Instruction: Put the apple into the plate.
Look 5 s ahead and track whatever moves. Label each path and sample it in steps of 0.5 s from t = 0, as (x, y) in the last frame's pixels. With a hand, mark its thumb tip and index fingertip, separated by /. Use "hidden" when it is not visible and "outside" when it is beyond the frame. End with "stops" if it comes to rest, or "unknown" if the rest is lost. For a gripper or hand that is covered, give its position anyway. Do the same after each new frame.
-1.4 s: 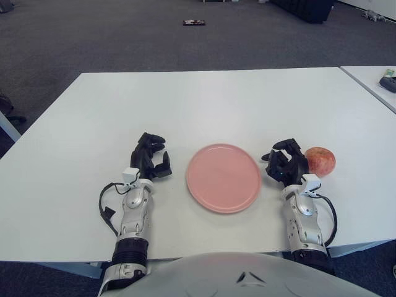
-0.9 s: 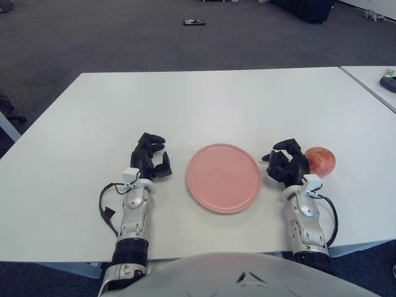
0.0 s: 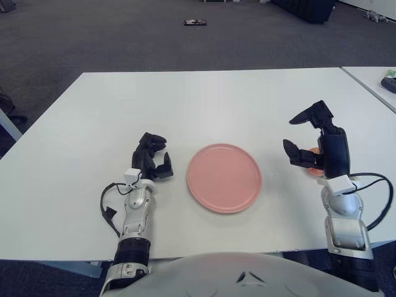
red apple: (319, 161) (319, 161) (319, 161) (319, 161) (319, 161) (319, 161) (319, 161) (321, 157) (324, 154) (329, 153) (333, 154)
right robot hand: (284, 140)/(289, 123) (294, 140)/(300, 107) (303, 141)/(311, 91) (311, 145)/(318, 83) (309, 161)/(310, 108) (305, 176)/(299, 127) (301, 183)/(294, 137) (304, 178)/(298, 134) (308, 171)/(304, 128) (313, 166)/(314, 125) (316, 165)/(318, 128)

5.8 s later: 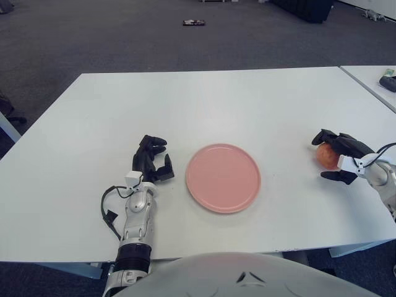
red apple: (331, 155) (329, 160) (327, 161) stops
right robot hand: (321, 174)/(312, 144) (319, 172)/(312, 150) (319, 163)/(315, 150) (316, 161)/(313, 149) (314, 159)/(311, 147) (312, 157)/(309, 145) (308, 164)/(299, 135) (305, 170)/(293, 122) (306, 176)/(298, 124) (309, 182)/(304, 131) (316, 188)/(309, 139)

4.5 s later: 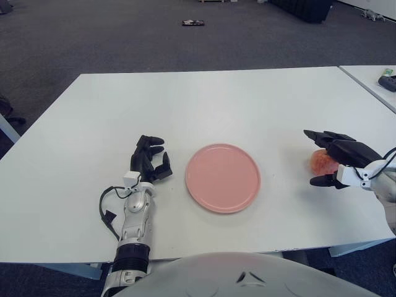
red apple: (325, 163) (325, 164) (326, 164) (328, 157) (326, 151) (322, 148) (317, 144) (312, 142) (310, 143) (309, 140) (309, 133)
right robot hand: (309, 182)/(304, 131) (316, 188)/(309, 139) (320, 190)/(314, 142) (321, 175)/(318, 133) (318, 168)/(316, 132) (314, 164)/(310, 132) (309, 160)/(303, 132) (305, 157)/(298, 133) (305, 159)/(294, 136) (305, 158)/(292, 134) (304, 151)/(292, 126)

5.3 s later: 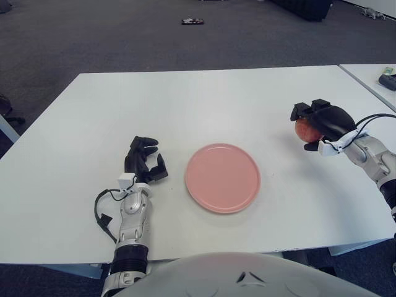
red apple: (310, 129) (301, 114) (269, 123) (247, 138) (226, 153) (225, 161) (224, 168) (222, 174) (222, 182) (222, 180) (221, 177)
right robot hand: (304, 147)/(291, 121) (294, 134)/(280, 104) (267, 145)/(248, 116) (249, 159)/(225, 134) (235, 175)/(205, 155) (235, 180)/(201, 155) (235, 184)/(197, 155) (233, 186)/(191, 150) (232, 175)/(192, 131) (246, 151)/(219, 120) (263, 125)/(252, 113)

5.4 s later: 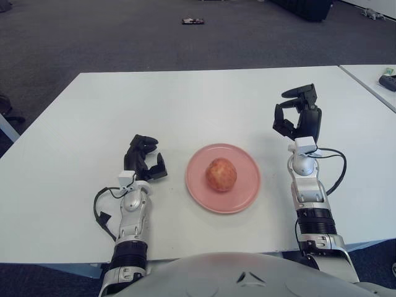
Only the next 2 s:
right robot hand: (277, 105)/(278, 106) (271, 120)/(275, 125) (269, 130)/(272, 136) (268, 135)/(271, 141) (267, 140)/(269, 145)

